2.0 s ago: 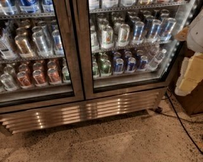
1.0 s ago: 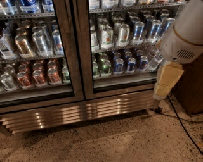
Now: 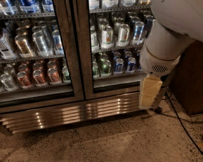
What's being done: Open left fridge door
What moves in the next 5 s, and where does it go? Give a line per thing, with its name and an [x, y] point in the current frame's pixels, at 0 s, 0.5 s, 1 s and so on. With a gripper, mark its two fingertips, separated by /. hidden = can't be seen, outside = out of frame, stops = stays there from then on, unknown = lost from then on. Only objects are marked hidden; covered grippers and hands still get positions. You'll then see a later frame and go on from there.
robot gripper: [142, 56]/[143, 108] [143, 57]/[148, 107] [144, 58]/[151, 106] [140, 60]/[149, 107] [125, 64]/[137, 112] [115, 67]/[128, 116] [115, 66]/[129, 115] [117, 54]/[128, 97] [117, 49]/[128, 91] [117, 50]/[132, 91] [115, 50]/[136, 91]

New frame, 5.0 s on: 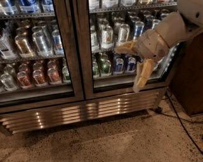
robot gripper: [115, 50]/[136, 91] [114, 50]/[137, 91] [113, 49]/[136, 90] [109, 49]/[135, 90] [108, 49]/[132, 89] [108, 49]/[131, 86] [107, 48]/[128, 84] [103, 37]/[126, 76] [100, 31]/[124, 72] [98, 28]/[123, 70] [96, 24]/[122, 68]

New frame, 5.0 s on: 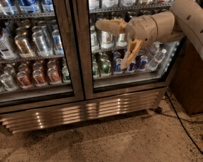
steel-framed glass fridge door: [39, 54] [43, 53] [54, 48] [54, 50] stops
robot gripper: [96, 24]/[122, 68] [99, 23]/[123, 65] [97, 21]/[117, 58] [98, 19]/[116, 57] [100, 17]/[115, 57] [105, 14]/[110, 54] [104, 16]/[109, 54] [105, 16]/[109, 54] [107, 14]/[107, 53] [107, 13]/[105, 50] [106, 13]/[102, 47]

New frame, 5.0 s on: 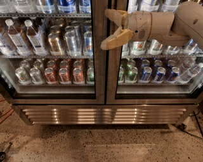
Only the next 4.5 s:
steel-framed glass fridge door: [54, 51] [61, 50] [63, 49] [63, 49] [63, 49] [62, 49] [62, 48] [56, 49] [40, 56] [39, 57]
robot gripper: [106, 13]/[102, 47] [109, 13]/[103, 46] [110, 13]/[99, 40] [110, 13]/[98, 31] [110, 14]/[100, 24] [102, 20]/[99, 25] [100, 20]/[99, 25] [99, 19]/[99, 25] [97, 23]/[96, 25] [97, 23]/[97, 26]

